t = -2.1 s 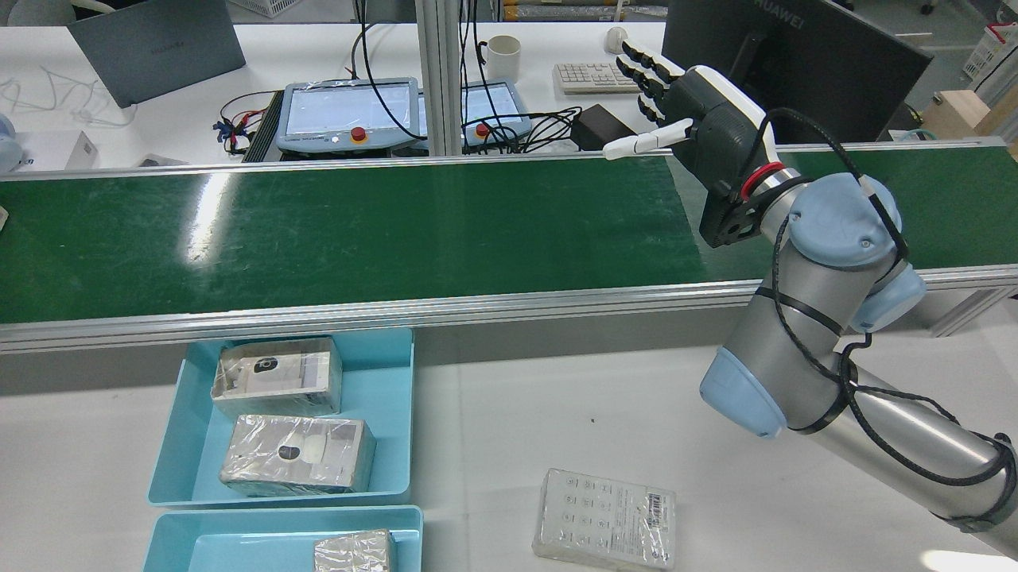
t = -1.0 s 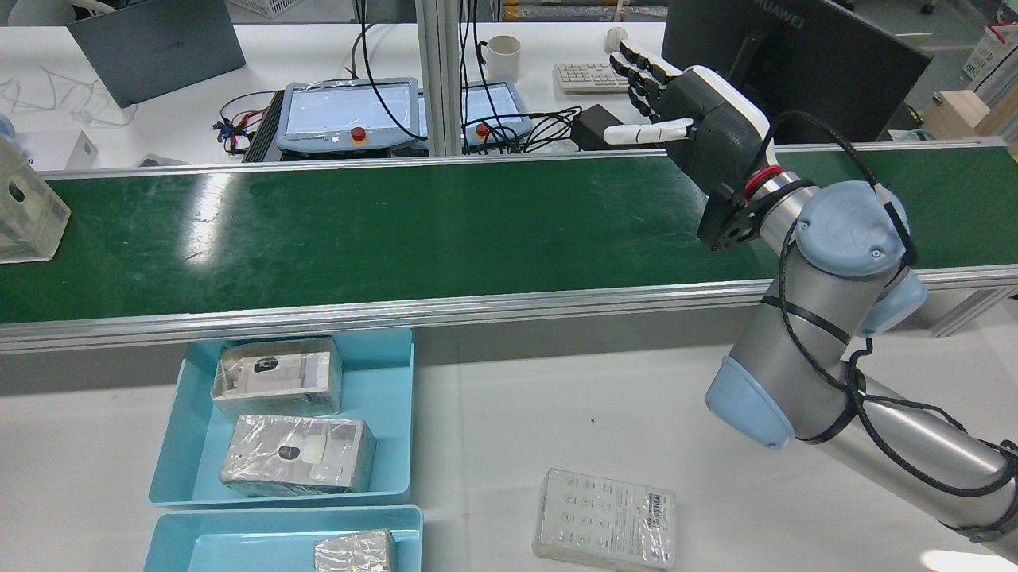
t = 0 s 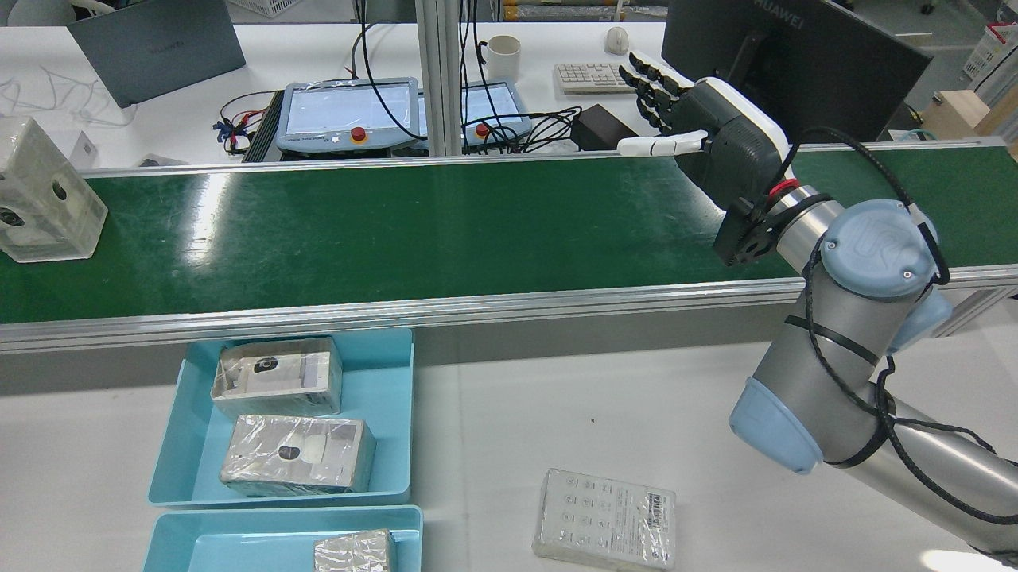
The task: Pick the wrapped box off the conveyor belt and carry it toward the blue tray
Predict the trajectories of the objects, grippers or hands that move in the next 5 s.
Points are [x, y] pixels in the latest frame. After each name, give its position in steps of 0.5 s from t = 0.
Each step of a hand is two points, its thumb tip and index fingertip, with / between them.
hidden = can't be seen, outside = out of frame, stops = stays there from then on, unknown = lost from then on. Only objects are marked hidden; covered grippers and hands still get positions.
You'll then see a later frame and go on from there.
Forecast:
plastic-wrapped white box: [38, 189] [60, 188] [83, 186] [107, 185] [132, 183] [155, 182] [181, 181] [209, 180] [228, 179] [251, 178] [281, 176]
five-fingered robot hand: [619, 148]/[630, 52] [621, 151]/[632, 56] [624, 154]/[633, 60] [623, 155]/[632, 62] [622, 157]/[632, 64] [618, 163]/[628, 70] [609, 175]/[618, 84] [600, 181]/[610, 92] [593, 180]/[603, 91] [587, 173]/[596, 86] [585, 168]/[595, 80]

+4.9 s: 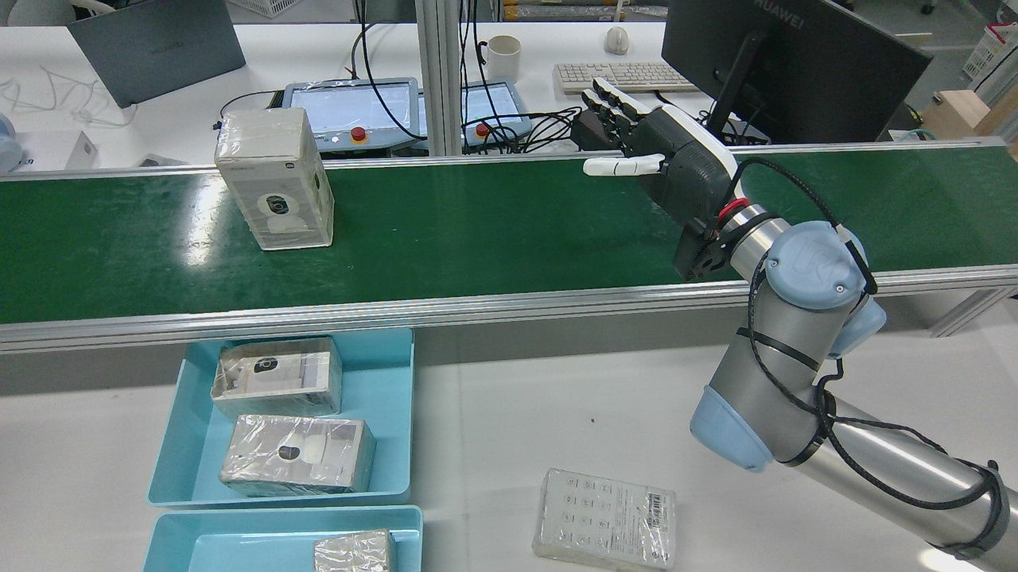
plastic-wrapped white box: [275, 176] [302, 176] [328, 176] [354, 175] [382, 174] [409, 172] [422, 172] [445, 170] [469, 170] [509, 168] [532, 168]
five-fingered robot hand: [585, 167]/[595, 79] [584, 173]/[593, 83] [579, 175]/[591, 83] [574, 176]/[589, 84] [571, 175]/[586, 83] [568, 176]/[582, 84] [568, 177]/[580, 85] [566, 178]/[577, 86] [563, 180]/[576, 87] [552, 186]/[566, 94] [547, 191]/[561, 100]

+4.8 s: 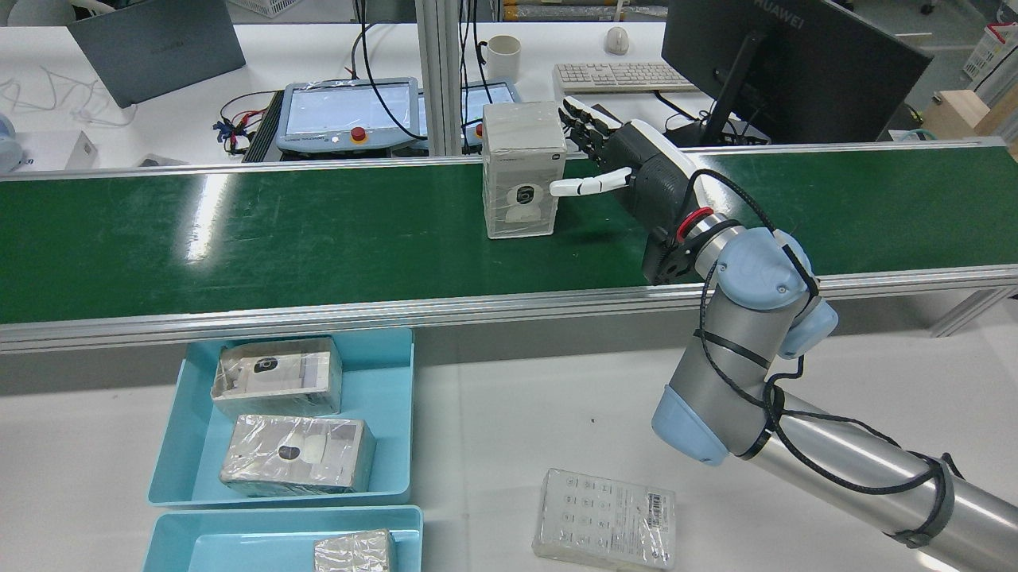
plastic-wrapped white box: [523, 168] [544, 168] [558, 167] [562, 170] [551, 181] [464, 221] [387, 288] [347, 362] [306, 436] [280, 462] [258, 474]
five-fingered robot hand: [550, 189]/[563, 98] [541, 194]/[558, 102] [547, 194]/[555, 105] [557, 175]/[556, 107] [554, 148]/[547, 110] [463, 166]/[460, 130] [376, 237]/[378, 186] [326, 323]/[331, 257] [276, 409]/[284, 329] [256, 455]/[257, 365] [245, 492]/[234, 392]

